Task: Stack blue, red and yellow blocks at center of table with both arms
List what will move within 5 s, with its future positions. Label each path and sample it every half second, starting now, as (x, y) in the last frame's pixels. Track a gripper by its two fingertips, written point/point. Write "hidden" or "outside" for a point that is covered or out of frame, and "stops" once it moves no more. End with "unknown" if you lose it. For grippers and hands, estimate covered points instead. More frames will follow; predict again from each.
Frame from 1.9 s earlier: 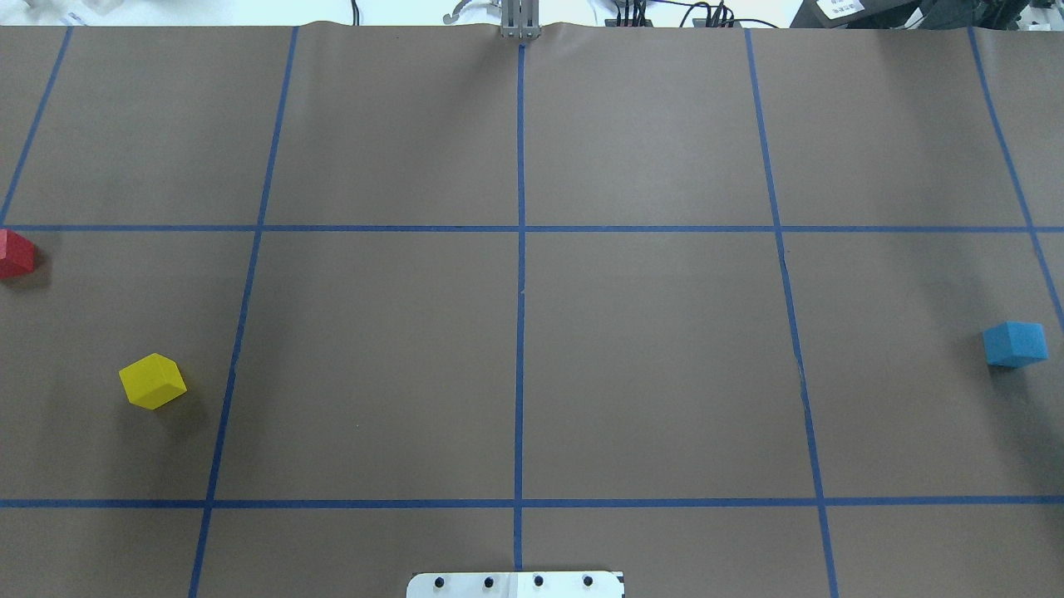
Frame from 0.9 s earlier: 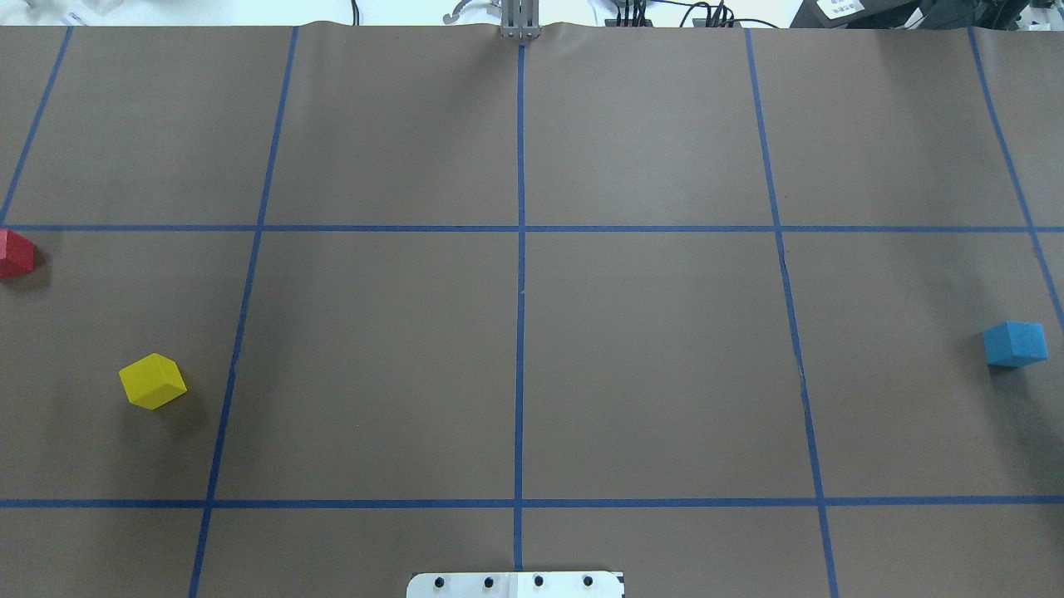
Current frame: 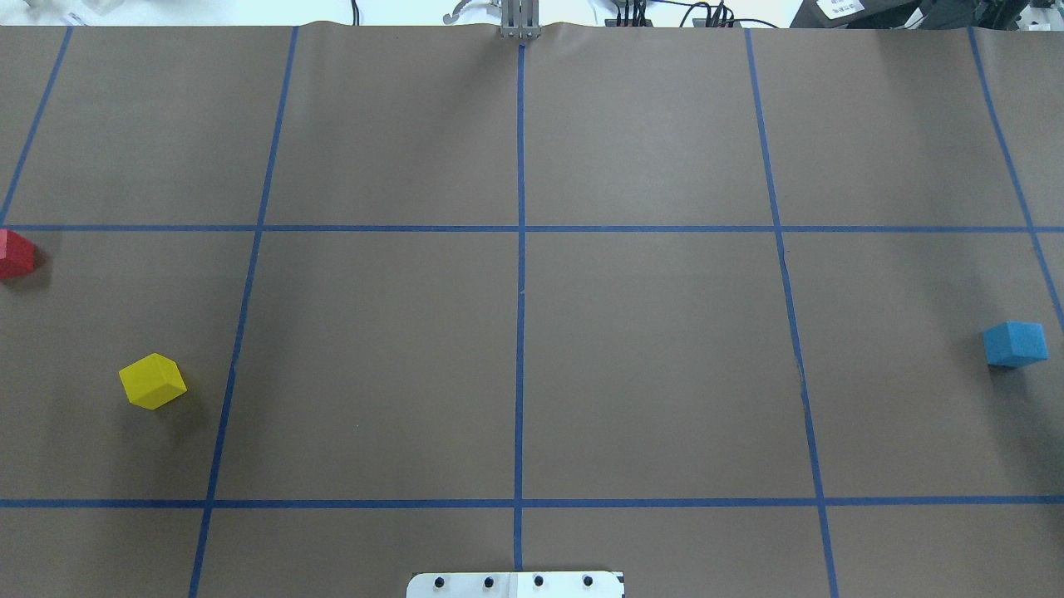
blue block: (1014, 344) (1014, 344) (1014, 344) (1014, 344) (1014, 344) (1014, 344) (1014, 344) (1014, 344) (1011, 341) (993, 321) (946, 291)
robot's right gripper: outside outside outside (1052, 304)/outside (1023, 322)/outside (1014, 327)/outside (1008, 329)/outside (983, 340)/(1043, 342) (986, 344)/(1044, 347) (987, 339)/(1020, 341) (927, 290)/(959, 292)

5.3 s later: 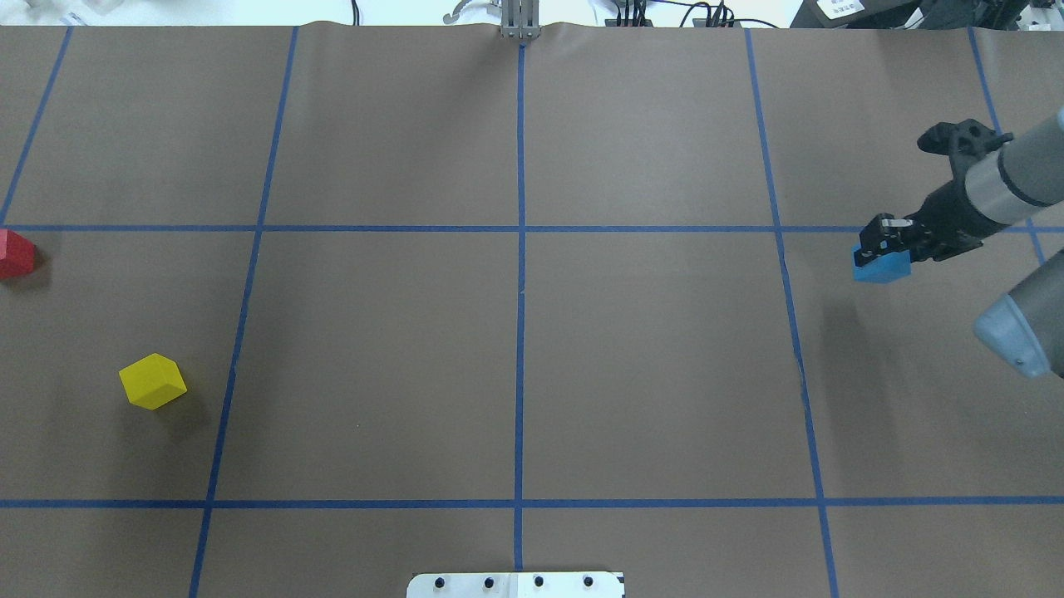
blue block: (881, 261) (690, 252) (572, 258) (541, 273) (534, 278) (528, 280) (522, 288) stops
robot's right gripper: (854, 261)/(886, 264) (674, 249)/(709, 252) (552, 259)/(587, 262) (521, 274)/(556, 277) (520, 279)/(554, 282) (511, 281)/(545, 284) (507, 290)/(540, 291) stops

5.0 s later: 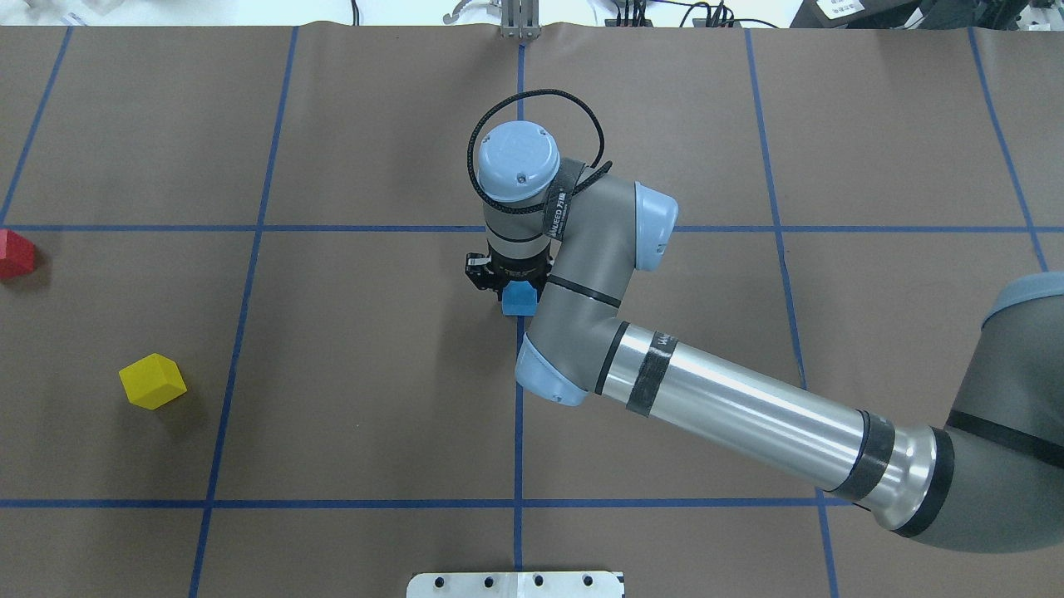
red block: (13, 254) (13, 254) (13, 254) (13, 254) (13, 254) (13, 254) (13, 254) (16, 253) (34, 234) (168, 220) (358, 230)
robot's left gripper: outside outside outside outside outside outside/(6, 246) outside/(23, 246) outside/(34, 254) (13, 243)/(47, 241) (144, 202)/(178, 198) (349, 234)/(388, 229)
robot's right gripper: (504, 296)/(537, 297) (499, 294)/(542, 295) (487, 282)/(547, 283) (558, 255)/(622, 261) (676, 254)/(740, 260) (709, 255)/(774, 261) (713, 257)/(778, 263) (715, 258)/(780, 264) (716, 258)/(781, 264) (787, 252)/(852, 253) (895, 244)/(960, 238)

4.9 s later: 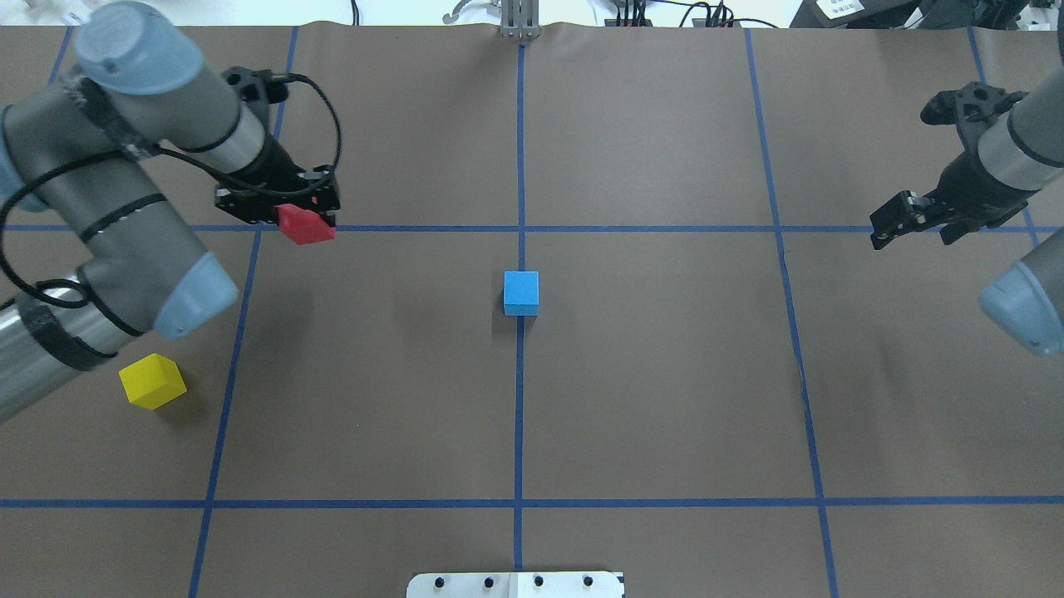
red block: (306, 221) (447, 248) (505, 261) (513, 268) (518, 271) (520, 271) (522, 276) stops
robot's left gripper: (300, 225)/(337, 220) (447, 248)/(486, 246) (493, 267)/(530, 267) (499, 275)/(536, 276) (503, 275)/(539, 277) (503, 274)/(540, 276) (505, 279)/(541, 281) stops
robot's right gripper: (874, 244)/(938, 239) (929, 238)/(994, 231) (942, 237)/(1007, 228) stops

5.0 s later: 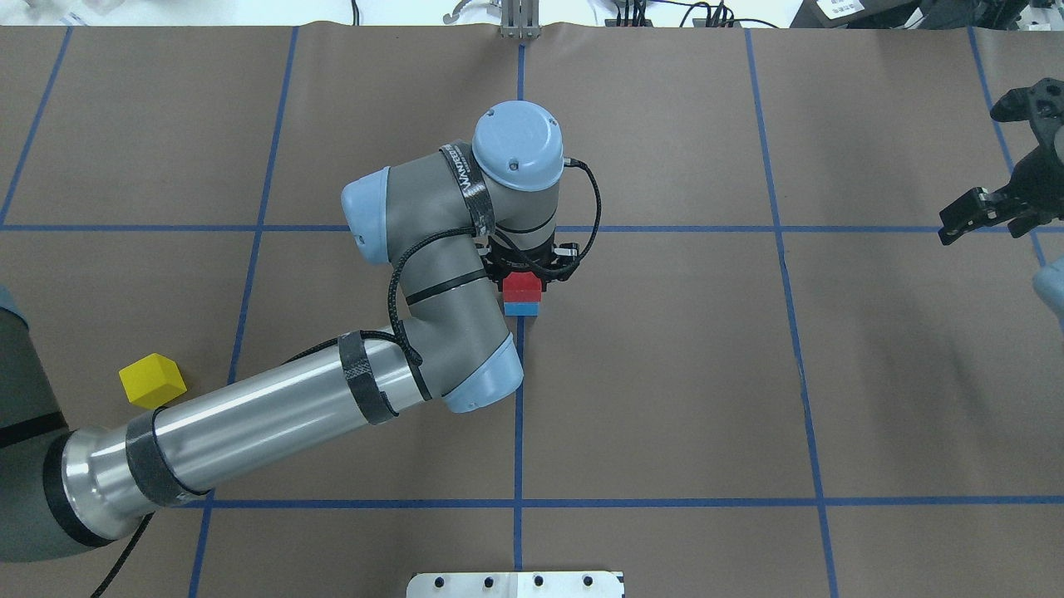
robot's left gripper: (505, 284)/(541, 285) (504, 285)/(540, 286) (505, 285)/(542, 286) (506, 285)/(542, 286) (505, 285)/(542, 286) (505, 284)/(542, 285) (505, 284)/(541, 285) (503, 284)/(544, 286) (494, 277)/(557, 279) (396, 284)/(464, 290) (200, 351)/(268, 355)

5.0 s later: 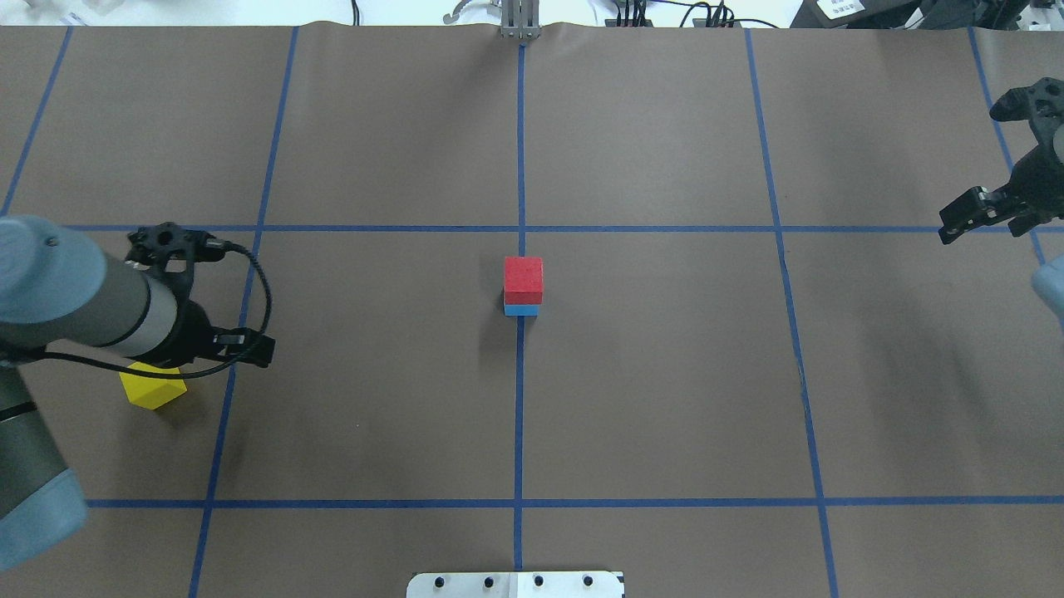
yellow block: (153, 380) (153, 380) (153, 380) (158, 381) (234, 342) (359, 284) (468, 247) (518, 236) (523, 258) (526, 268) (526, 268)
robot's left gripper: (201, 350)/(269, 355) (116, 384)/(185, 372) (123, 385)/(188, 365) (133, 383)/(186, 367) (206, 351)/(242, 338) (367, 277)/(406, 266) (487, 227)/(527, 221) (499, 236)/(538, 232) (502, 260)/(542, 259) (507, 269)/(546, 270) (507, 266)/(546, 267)

